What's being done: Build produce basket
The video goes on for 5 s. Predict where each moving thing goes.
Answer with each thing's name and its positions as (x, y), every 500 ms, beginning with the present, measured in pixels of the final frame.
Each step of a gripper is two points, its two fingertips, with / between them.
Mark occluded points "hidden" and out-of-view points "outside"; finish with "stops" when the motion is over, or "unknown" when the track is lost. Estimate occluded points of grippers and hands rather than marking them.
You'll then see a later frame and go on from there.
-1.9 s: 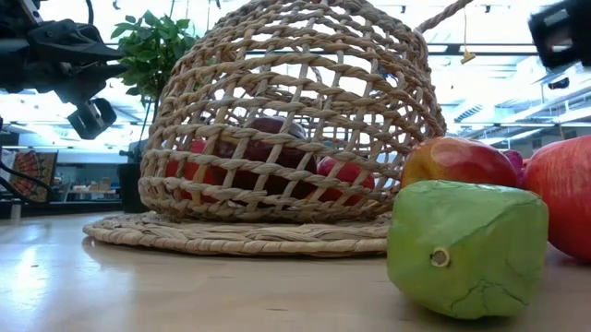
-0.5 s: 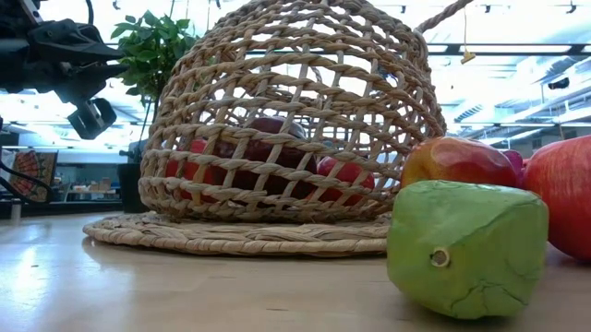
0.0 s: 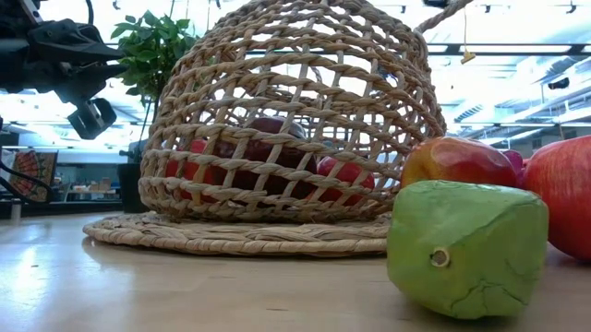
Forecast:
yellow-orange fruit: hidden hidden hidden hidden (295, 33) (283, 78) (278, 116) (285, 145) (292, 174) (294, 180) (294, 180)
right gripper: outside outside outside outside (288, 28)/(308, 35) (277, 73)/(297, 82) (270, 100)/(290, 111) outside outside outside outside

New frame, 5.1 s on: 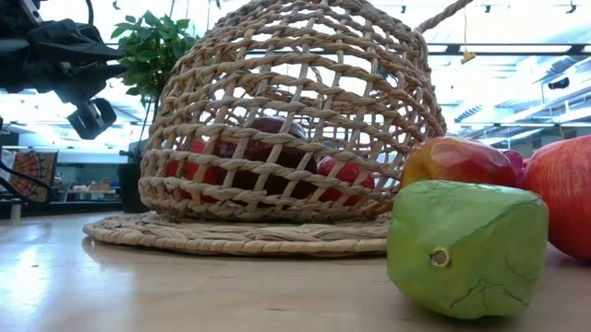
red apple: (571, 197) (571, 197) (571, 197) (571, 197) (571, 197) (571, 197) (571, 196) (573, 192) (576, 188) (582, 148) hidden
green cucumber: (467, 247) (467, 247) (467, 247) (467, 247) (467, 247) (467, 247) (466, 245) (463, 239) (460, 235) (469, 240) (471, 240)
red-yellow mango: (459, 181) (459, 181) (459, 181) (459, 181) (459, 181) (459, 181) (462, 181) (470, 181) (483, 185) (491, 184) (516, 191)
reddish-purple produce: (517, 175) (517, 175) (517, 175) (517, 175) (517, 175) (517, 175) (520, 176) (526, 178) (534, 179) (545, 180) (580, 183)
right gripper: outside outside outside outside outside outside (528, 134)/(589, 146) (541, 156)/(589, 164) (554, 175)/(589, 180) (561, 143)/(589, 148) outside

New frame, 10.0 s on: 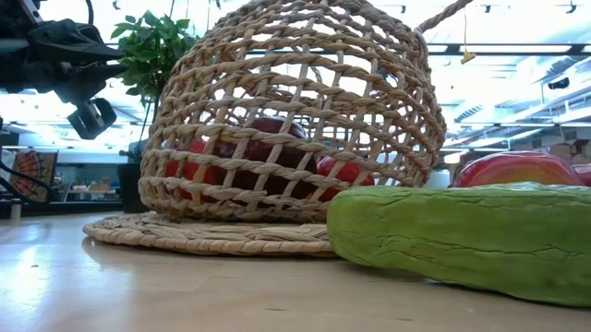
red apple: hidden hidden hidden (309, 30) (308, 75) (297, 112) (302, 125) (327, 177) stops
dark red apple: (266, 161) (266, 161) (266, 161) (266, 161) (266, 161) (266, 161) (266, 161) (248, 161) stops
right gripper: outside outside outside (291, 25)/(331, 30) (290, 69)/(331, 78) (279, 104)/(321, 113) (275, 113)/(331, 122) (280, 103)/(332, 107) outside (392, 41)/(411, 46) (420, 74)/(432, 71)

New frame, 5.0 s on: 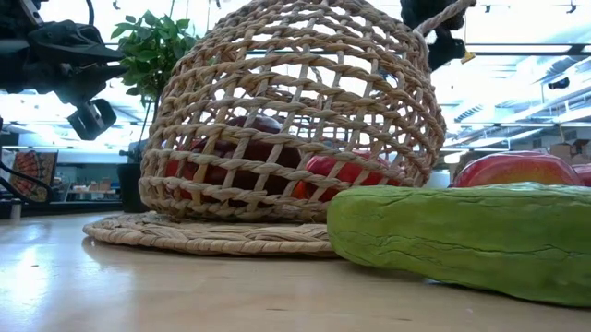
right gripper: (420, 74)/(432, 71) (471, 87)/(477, 83) (517, 91)/(522, 89) (546, 86)/(555, 83) (550, 73)/(580, 67) (572, 66)/(589, 60) (586, 114)/(589, 113) (557, 136)/(589, 136) (539, 144)/(589, 144) (540, 177)/(589, 177) (546, 199)/(589, 199)

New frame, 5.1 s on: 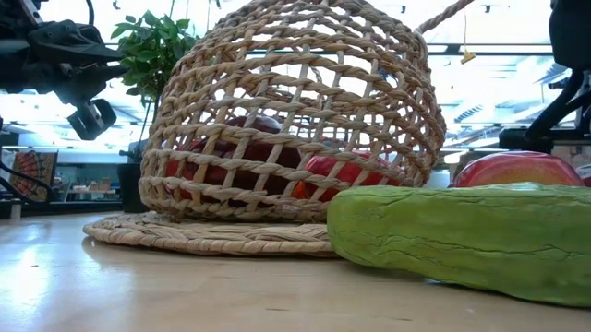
reddish-purple produce: (580, 183) (585, 184) hidden hidden hidden hidden hidden hidden hidden hidden (332, 46)
right gripper: (547, 203)/(589, 203) (572, 180)/(589, 180) (587, 149)/(589, 149) outside outside outside outside outside (331, 17)/(360, 22) (325, 32)/(359, 40) (318, 47)/(359, 57)

